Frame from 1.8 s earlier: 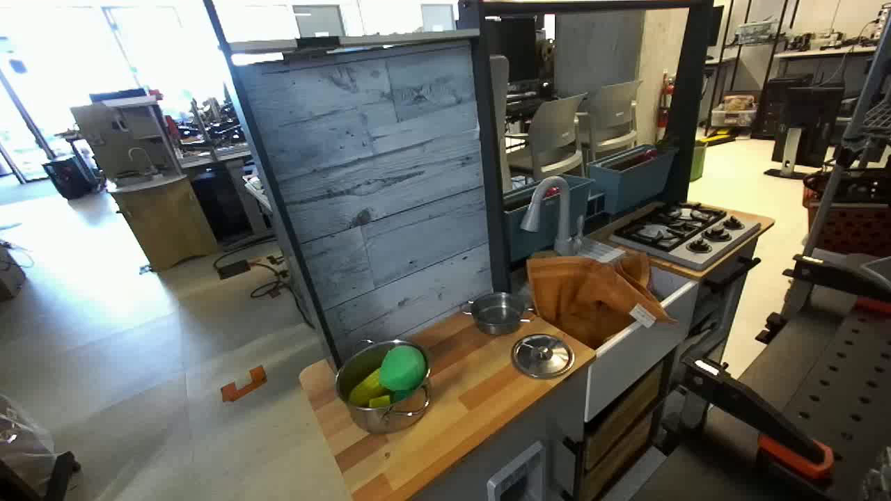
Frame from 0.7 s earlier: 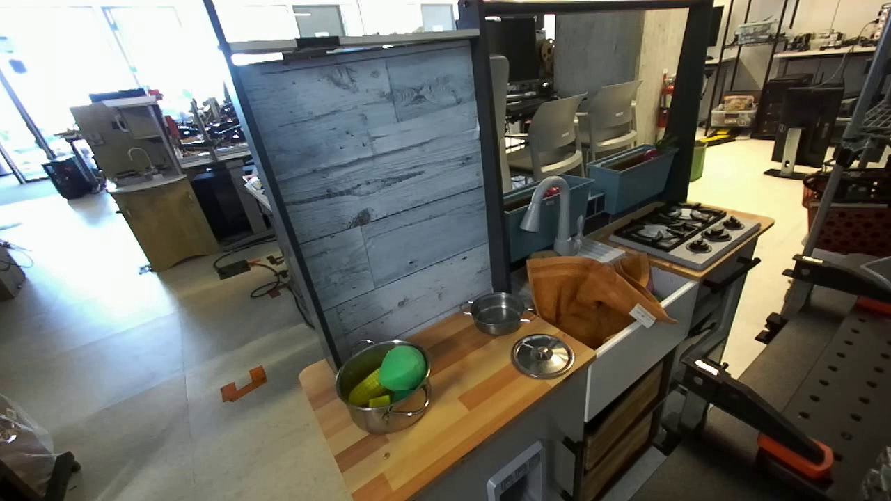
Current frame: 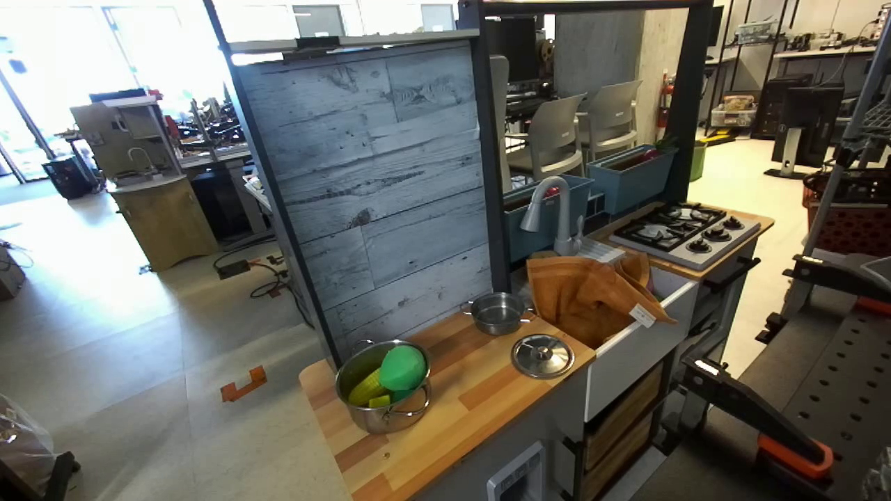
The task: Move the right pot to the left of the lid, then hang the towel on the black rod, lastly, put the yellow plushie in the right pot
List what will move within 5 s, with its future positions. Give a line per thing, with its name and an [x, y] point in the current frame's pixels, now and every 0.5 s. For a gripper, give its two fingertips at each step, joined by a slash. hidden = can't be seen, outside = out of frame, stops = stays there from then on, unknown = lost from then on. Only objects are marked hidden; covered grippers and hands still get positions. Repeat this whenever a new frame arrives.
gripper: outside outside outside outside outside [682, 31]/[643, 38] [587, 110]/[546, 123] [531, 196]/[491, 214] [512, 231]/[474, 252] [519, 261]/[486, 285] [515, 287]/[483, 313]

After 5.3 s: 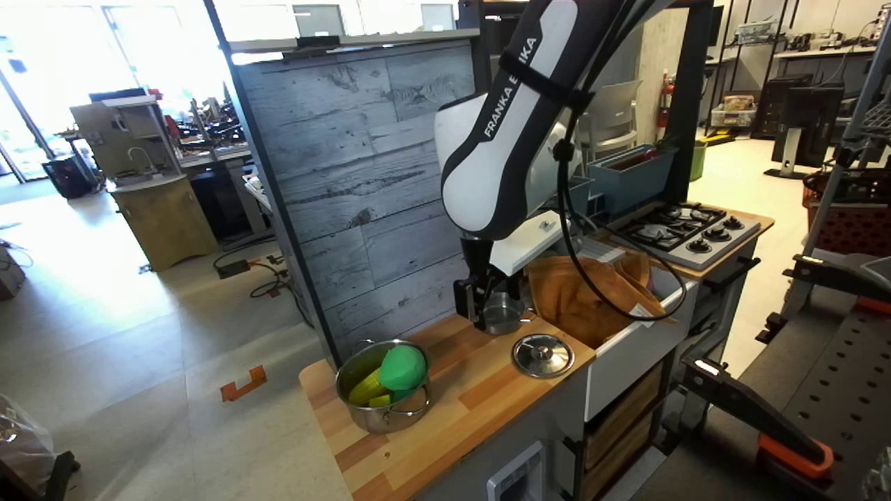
small steel pot: [497, 313] [497, 313] [500, 312] [504, 311] [513, 306] [526, 300] [534, 295] [532, 291] [526, 303] [535, 319] [537, 308]
gripper: [514, 299]/[483, 327] [512, 311]/[486, 338] [503, 322]/[494, 332] [496, 326]/[495, 328] [504, 324]/[503, 326] [521, 315]/[520, 318] [526, 314]/[525, 316] [529, 305]/[529, 308] [517, 322]/[516, 325] [547, 348]/[548, 351] [540, 332]/[540, 335]

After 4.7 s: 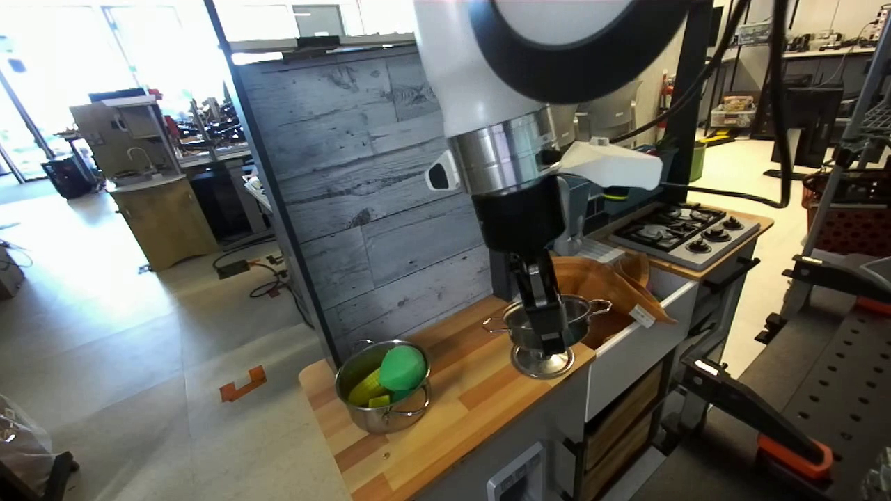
small steel pot: [547, 321] [528, 295] [510, 287] [493, 280] [494, 325] [499, 356] [504, 385] stops
gripper: [555, 345]/[556, 349] [530, 321]/[530, 324] [494, 308]/[494, 312] [490, 304]/[491, 308] [496, 350]/[496, 353] [504, 392]/[505, 396] [510, 412]/[511, 416] [510, 413]/[510, 417] [504, 401]/[508, 424] [489, 372]/[499, 428] [498, 327]/[512, 389]

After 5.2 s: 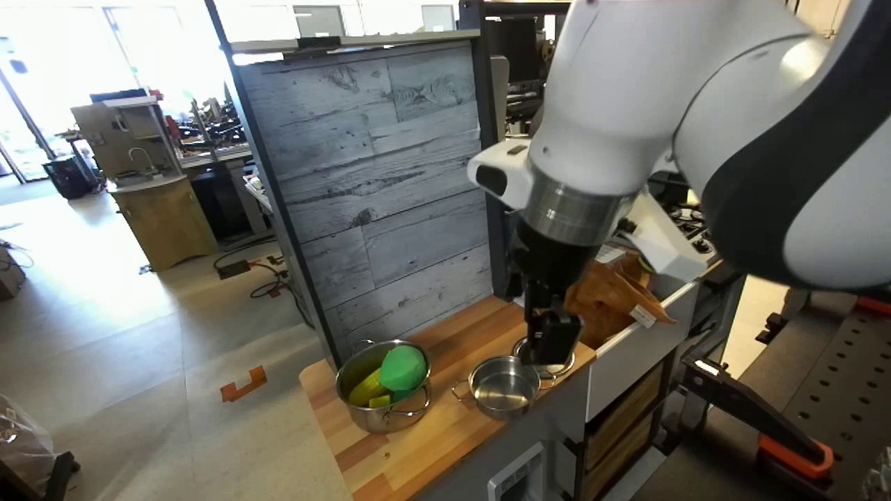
gripper: [511, 298]/[528, 360] [567, 209]/[587, 266] [555, 136]/[570, 185] [541, 143]/[546, 191] [488, 56]/[463, 76] [492, 69]/[455, 81] [541, 132]/[510, 156] [623, 175]/[595, 199] [665, 193]/[635, 213] [638, 218]/[608, 238] [591, 246]/[561, 268]

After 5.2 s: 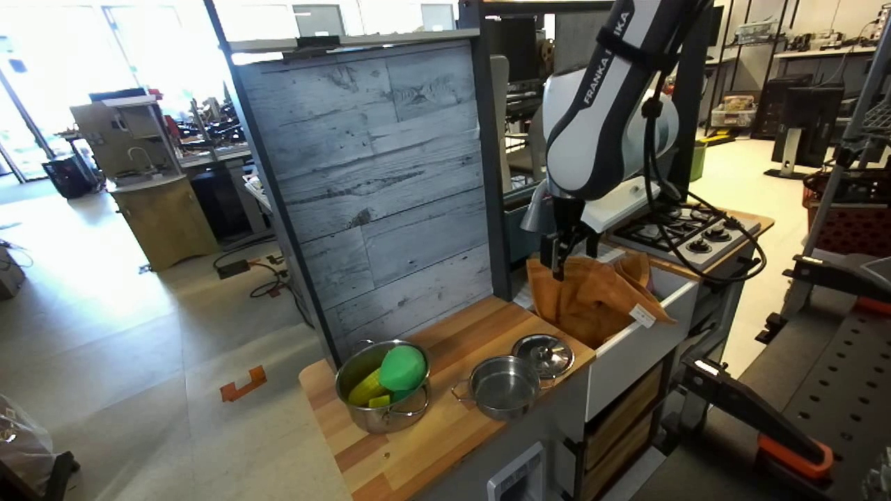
gripper: [590, 256]/[560, 278] [606, 258]/[577, 281] [600, 272]/[580, 289] [589, 285]/[585, 289] [587, 286]/[586, 287] [589, 286]/[588, 287] [589, 286]/[588, 287] [589, 286]/[588, 287] [589, 286]/[588, 287] [587, 286]/[586, 287] [590, 249]/[589, 250]

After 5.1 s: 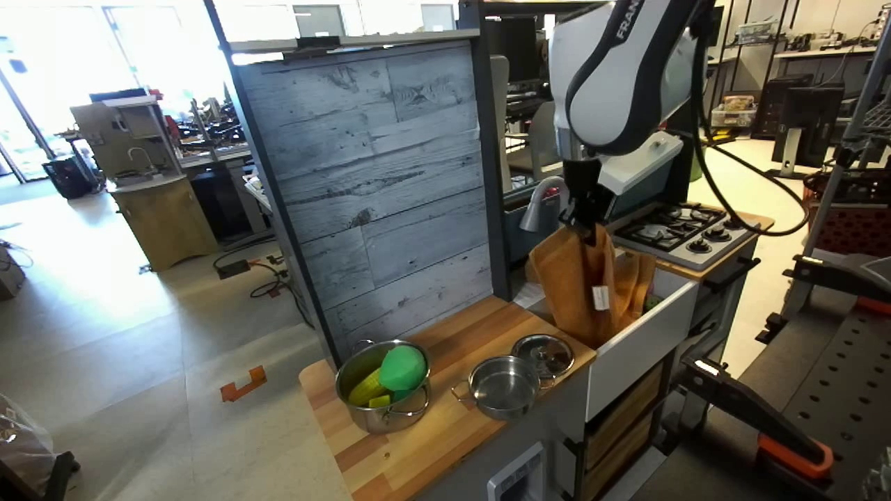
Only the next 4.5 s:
orange towel: [590, 285] [590, 201] [597, 97] [602, 29] hidden hidden hidden [518, 47] [524, 73] [540, 54]
gripper: [592, 242]/[591, 243] [602, 148]/[601, 148] [612, 3]/[610, 3] outside outside outside outside outside outside outside

